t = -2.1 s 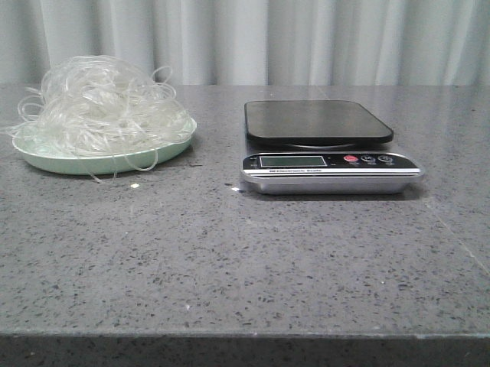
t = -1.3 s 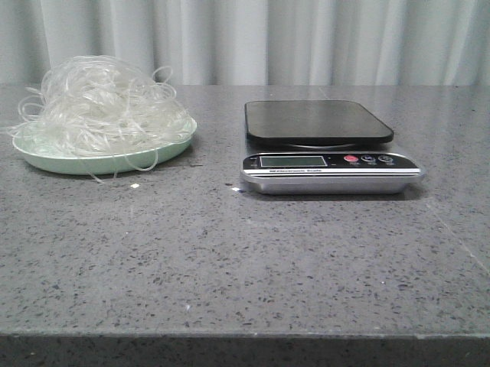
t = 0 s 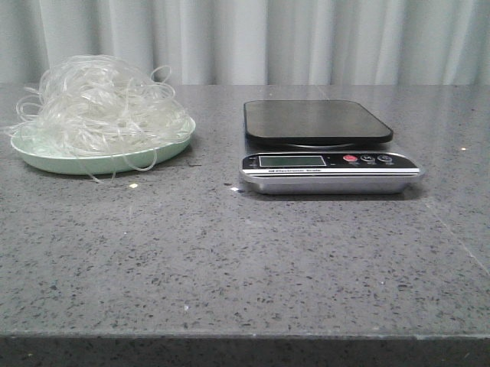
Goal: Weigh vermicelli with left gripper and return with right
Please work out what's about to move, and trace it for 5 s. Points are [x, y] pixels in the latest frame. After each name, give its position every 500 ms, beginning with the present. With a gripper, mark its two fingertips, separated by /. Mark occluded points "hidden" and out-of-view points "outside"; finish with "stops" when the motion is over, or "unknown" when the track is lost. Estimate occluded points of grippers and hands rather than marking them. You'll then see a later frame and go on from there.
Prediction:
white vermicelli bundle: [106, 111] [106, 111] [106, 111] [106, 111] [106, 116] [107, 117] [108, 101] [138, 42] [225, 31] [325, 83] [323, 90]
left gripper: outside outside outside [32, 28]/[94, 21] [55, 99]/[121, 105] [68, 106]/[117, 112] [90, 84]/[110, 85] [95, 50]/[113, 51] outside [310, 39]/[329, 39] [298, 62]/[318, 62]

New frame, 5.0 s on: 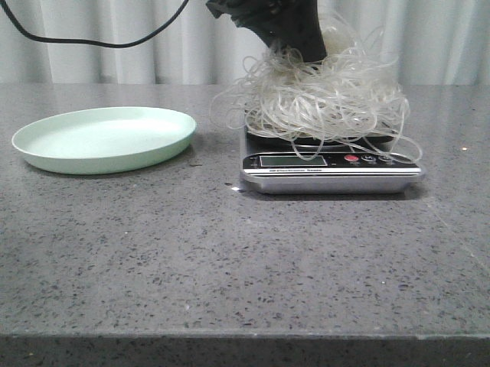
left gripper: [299, 62]/[318, 62] [268, 57]/[318, 61] outside outside outside outside outside outside outside outside outside
right gripper: outside outside outside outside outside outside outside outside outside [281, 49]/[341, 51] [282, 66]/[340, 64]

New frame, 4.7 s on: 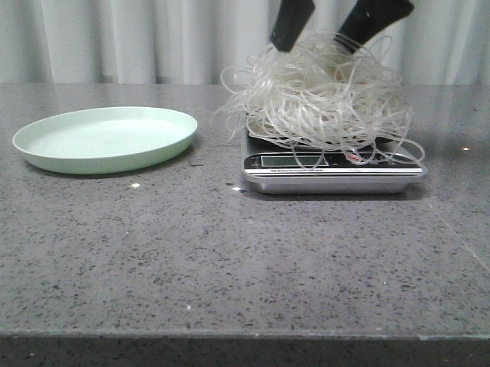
white vermicelli bundle: [323, 96] [323, 102] [314, 55] [303, 9] [142, 2] [104, 110] stops
right gripper: [281, 49]/[341, 51] [283, 80]/[339, 73] outside outside outside [96, 79]/[128, 74] [95, 82]/[128, 76] [83, 37]/[139, 44] outside outside outside

